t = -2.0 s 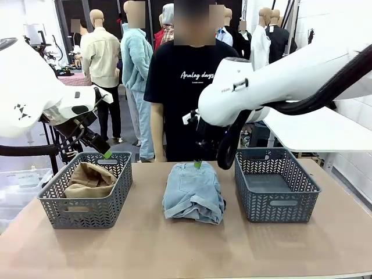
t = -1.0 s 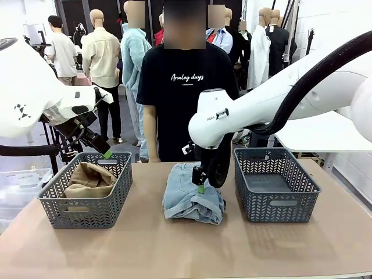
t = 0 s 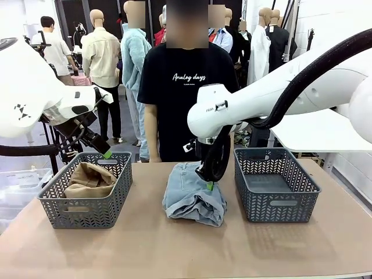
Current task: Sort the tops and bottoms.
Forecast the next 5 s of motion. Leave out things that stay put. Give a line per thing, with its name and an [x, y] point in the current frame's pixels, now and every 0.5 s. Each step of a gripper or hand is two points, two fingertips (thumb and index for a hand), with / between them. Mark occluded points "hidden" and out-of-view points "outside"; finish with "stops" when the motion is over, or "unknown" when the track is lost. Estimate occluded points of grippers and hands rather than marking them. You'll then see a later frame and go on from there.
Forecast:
light blue denim shorts: [195, 195] [196, 184] [198, 139] [198, 131] [199, 133] [199, 133] [199, 133] [199, 133] [199, 133] [200, 132] [201, 129]
hand on the left: [161, 171]/[156, 180] [160, 172]/[155, 180] [159, 172]/[154, 180] [159, 172]/[154, 180] [160, 172]/[156, 180] [164, 171]/[160, 180] [168, 171]/[164, 179] [172, 170]/[167, 178] stops
hand on the right: outside [223, 169]/[228, 177] [223, 169]/[227, 177] [223, 169]/[228, 177] [225, 169]/[230, 177] [250, 150]/[254, 157] [275, 132]/[278, 136] [293, 115]/[296, 118] [284, 106]/[289, 113] [277, 115]/[282, 129] [275, 116]/[279, 132]
robot's right gripper: [211, 189]/[209, 190] [210, 159]/[209, 160] [204, 102]/[202, 103] [204, 93]/[202, 94] stops

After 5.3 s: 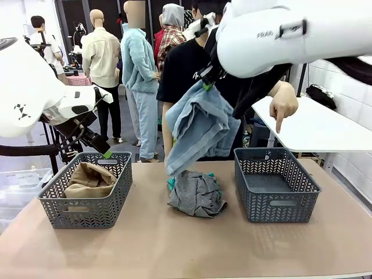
light blue denim shorts: [202, 127] [237, 102] [273, 124] [274, 139] [271, 146] [268, 152] [266, 160] [265, 170] [265, 177] stops
robot's right gripper: [208, 87]/[206, 88] [254, 54]/[252, 55] [277, 90]/[275, 91] [278, 98]/[276, 99] [284, 101]/[282, 101] [279, 103]/[277, 104] [276, 132]/[274, 132] [284, 157]/[282, 157] [286, 168]/[284, 169] [286, 162]/[280, 162] [293, 148]/[275, 146]

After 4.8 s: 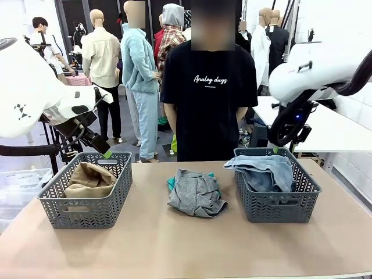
robot's right gripper: [289, 154]/[276, 154] [299, 144]/[275, 140] stops

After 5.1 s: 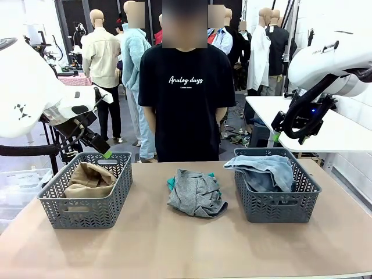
robot's left gripper: [108, 155]/[90, 144] [108, 155]/[90, 144] [108, 155]/[90, 144] [108, 155]/[90, 144] [108, 155]/[90, 144] [132, 154]/[116, 138] [176, 160]/[162, 143] [180, 166]/[167, 152] [181, 165]/[167, 151] [195, 175]/[181, 161] [209, 180]/[192, 169]
robot's right gripper: [298, 144]/[275, 141] [298, 144]/[275, 141] [297, 140]/[273, 139] [299, 105]/[276, 111] [309, 121]/[289, 129] stops

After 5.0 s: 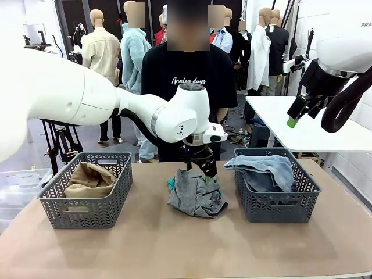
gray shirt: [196, 195] [196, 195] [196, 195] [197, 195] [198, 195] [198, 196] [196, 176] [194, 156] [193, 145] [194, 148] [195, 149]
robot's left gripper: [209, 180]/[192, 169] [210, 187]/[192, 176] [211, 191]/[193, 182] [210, 194]/[193, 185] [206, 194]/[196, 189] [201, 192]/[200, 191] [201, 162]/[200, 161] [196, 119]/[195, 119] [196, 116]/[195, 115] stops

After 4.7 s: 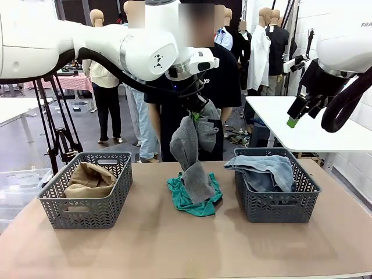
gray shirt: [195, 149] [195, 149] [195, 149] [195, 149] [195, 149] [195, 149] [195, 149] [194, 148] [166, 136] [132, 120] [109, 113]
hand on the left: outside outside [158, 167]/[150, 173] [136, 158]/[128, 160] [105, 142]/[97, 140] [94, 121]/[88, 127] [99, 127]/[96, 138] [100, 127]/[96, 140] [96, 124]/[92, 136] [91, 121]/[88, 133] [93, 119]/[90, 129]
robot's left gripper: [197, 116]/[196, 116] [197, 116]/[195, 116] [197, 116]/[195, 116] [197, 116]/[195, 116] [197, 116]/[195, 116] [197, 116]/[195, 116] [197, 116]/[195, 116] [196, 116]/[195, 115] [173, 102]/[172, 101] [129, 88]/[127, 88] [103, 79]/[102, 78]

